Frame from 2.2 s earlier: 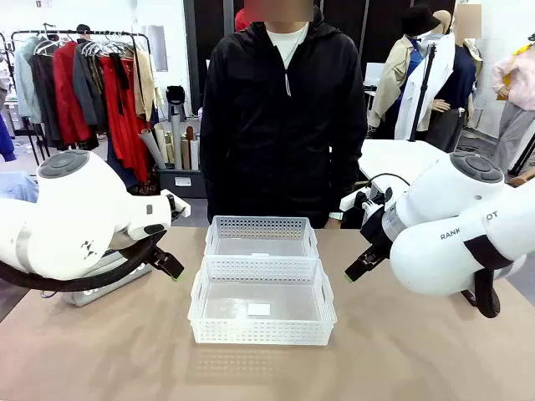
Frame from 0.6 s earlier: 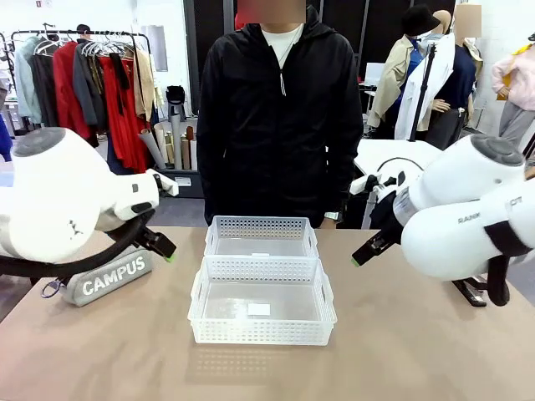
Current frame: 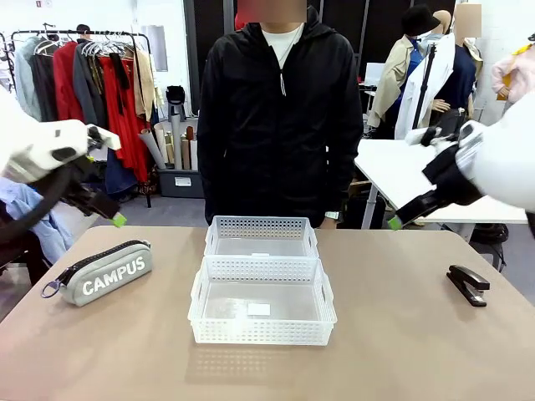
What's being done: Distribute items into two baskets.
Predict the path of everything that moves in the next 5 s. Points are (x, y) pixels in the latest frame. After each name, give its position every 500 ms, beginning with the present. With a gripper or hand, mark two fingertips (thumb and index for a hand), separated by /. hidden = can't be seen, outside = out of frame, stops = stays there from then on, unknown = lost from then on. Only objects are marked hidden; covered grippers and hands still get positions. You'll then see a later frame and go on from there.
hand on the left: outside outside (232, 236)/(224, 246) (210, 204)/(192, 208) (183, 164)/(152, 161) (174, 201)/(138, 209) (177, 205)/(141, 217) (176, 205)/(141, 216) (176, 204)/(141, 215) (180, 203)/(145, 213) (179, 203)/(145, 212)
robot's left gripper: (118, 223)/(90, 211) (95, 205)/(75, 199) (46, 202)/(34, 195) (47, 199)/(44, 195) (47, 194)/(44, 191) (46, 196)/(42, 194) (46, 196)/(42, 194) (47, 196)/(43, 194) (47, 195)/(43, 193) (59, 175)/(51, 173) (75, 183)/(66, 180)
robot's right gripper: (422, 215)/(395, 224) (459, 203)/(436, 207) (515, 187)/(493, 186) (533, 198)/(515, 192) outside/(521, 196) stops

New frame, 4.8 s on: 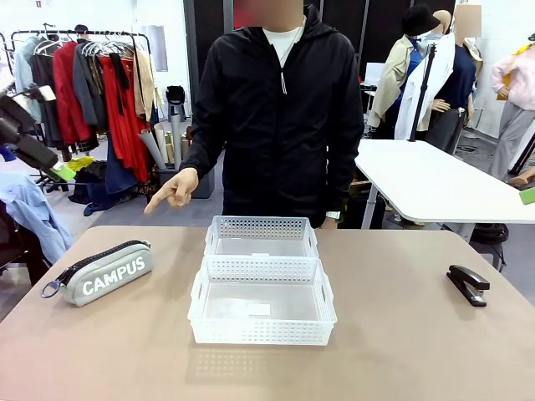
hand on the left: (180, 203)/(145, 212) (179, 204)/(145, 213) (179, 205)/(145, 215) (180, 207)/(147, 217) (182, 208)/(149, 218) (182, 208)/(150, 219) (182, 209)/(150, 221) (186, 204)/(155, 214) (209, 218)/(191, 226) outside outside
robot's left gripper: (70, 178)/(60, 177) (79, 191)/(71, 185) (93, 204)/(85, 194) (104, 222)/(95, 211) (105, 243)/(96, 232) (105, 258)/(96, 246) (109, 268)/(99, 255) (110, 279)/(100, 265) (111, 280)/(103, 269) (109, 279)/(106, 275) (108, 278)/(107, 277)

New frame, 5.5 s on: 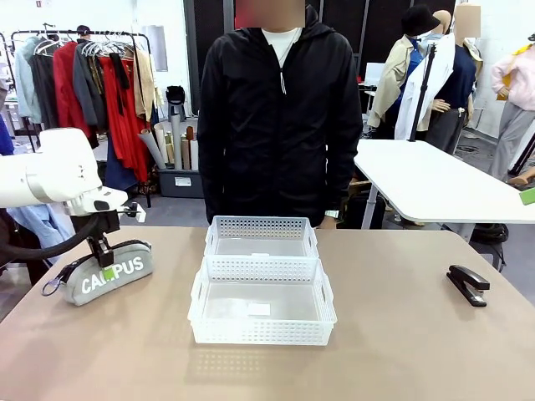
grey CAMPUS pencil case: (107, 272) (95, 248) (83, 224) (79, 212) (80, 211) (80, 211) (80, 211) (80, 211) (80, 211) (80, 211) (87, 207)
hand on the left: outside outside outside outside outside (258, 180)/(264, 184) (274, 136)/(280, 139) (274, 162)/(259, 172) (273, 185)/(257, 200) stops
robot's left gripper: (108, 277)/(107, 276) (103, 267)/(103, 266) (85, 229)/(85, 229) (80, 217)/(80, 216) stops

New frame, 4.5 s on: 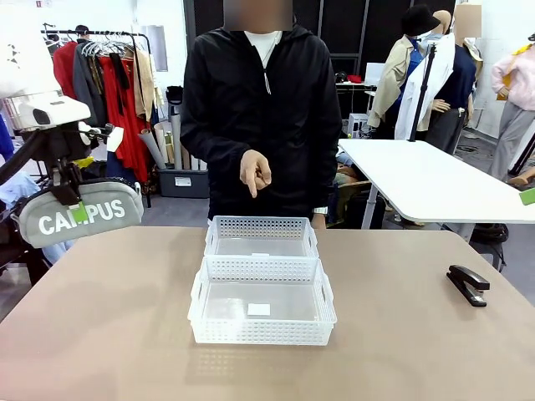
grey CAMPUS pencil case: (80, 211) (87, 207) (97, 200) (119, 195) (138, 198) (145, 202) (148, 206) (142, 212) (95, 223) stops
hand on the left: (268, 182)/(254, 197) (269, 184)/(255, 199) (271, 185)/(256, 200) (272, 186)/(257, 201) (274, 186)/(259, 201) (280, 179)/(263, 179) (288, 169)/(267, 151) (292, 160)/(269, 128) (281, 155)/(257, 124) (281, 156)/(259, 127) (282, 157)/(261, 129)
robot's left gripper: (81, 219)/(81, 217) (81, 219)/(82, 218) (93, 209)/(93, 208) (118, 202)/(118, 201) (137, 204)/(138, 203) (158, 211)/(159, 211) (173, 217)/(174, 216) (127, 218)/(128, 217) (94, 230)/(95, 229) stops

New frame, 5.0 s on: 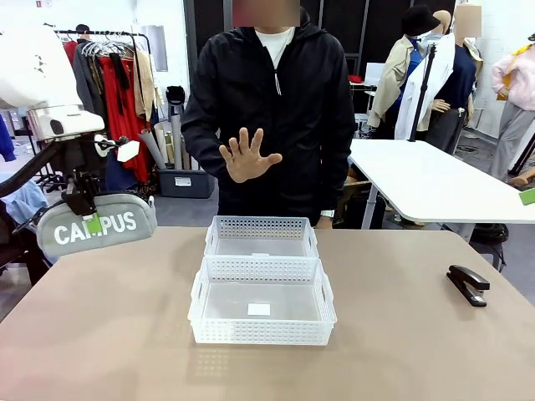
grey CAMPUS pencil case: (97, 224) (97, 224) (97, 224) (97, 224) (98, 224) (116, 232) (149, 247) (183, 254) (217, 256) (239, 263) (252, 276)
hand on the left: (282, 157)/(261, 129) (278, 137)/(262, 114) (283, 212)/(262, 235) (280, 218)/(262, 245) (278, 216)/(260, 243) (277, 213)/(259, 238) (279, 209)/(262, 235) (280, 207)/(263, 233) stops
robot's left gripper: (95, 230)/(96, 229) (95, 230)/(96, 229) (95, 230)/(96, 229) (95, 230)/(96, 229) (95, 231)/(96, 230) (111, 237)/(112, 236) (149, 258)/(150, 256) (181, 260)/(182, 258) (217, 259)/(217, 258) (238, 271)/(238, 269) (251, 280)/(252, 279)

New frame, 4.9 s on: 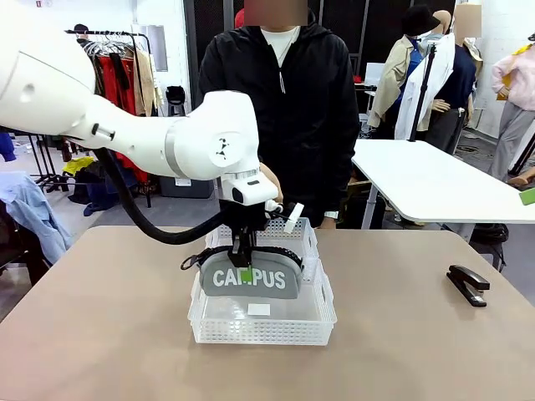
grey CAMPUS pencil case: (251, 273) (256, 289) (260, 303) (261, 307) stops
hand on the left: (280, 203)/(262, 230) (277, 204)/(259, 228) (264, 197)/(248, 217) outside outside outside outside outside outside outside outside
robot's left gripper: (249, 277)/(250, 276) (257, 291)/(258, 289) (259, 306)/(259, 305) (259, 311)/(261, 307) (257, 311)/(264, 296) (253, 301)/(264, 278) (251, 301)/(263, 279) (252, 300)/(263, 277) (252, 280)/(259, 257) (204, 223)/(198, 201) (110, 203)/(93, 188)

